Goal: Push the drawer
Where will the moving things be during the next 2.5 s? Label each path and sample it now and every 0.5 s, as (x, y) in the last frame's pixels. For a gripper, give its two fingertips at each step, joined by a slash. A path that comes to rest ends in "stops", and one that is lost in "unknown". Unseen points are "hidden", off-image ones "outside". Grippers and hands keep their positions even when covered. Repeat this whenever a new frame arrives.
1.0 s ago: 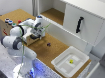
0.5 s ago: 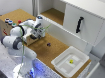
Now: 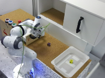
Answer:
wooden drawer with black handle: (28, 33) (26, 31) (24, 30) (22, 28) (21, 28) (21, 27)
gripper: (39, 35)/(38, 34) (36, 33)/(35, 33) (34, 32)/(33, 31) (31, 30)/(30, 29) (32, 29)/(28, 26) (32, 27)/(27, 24)

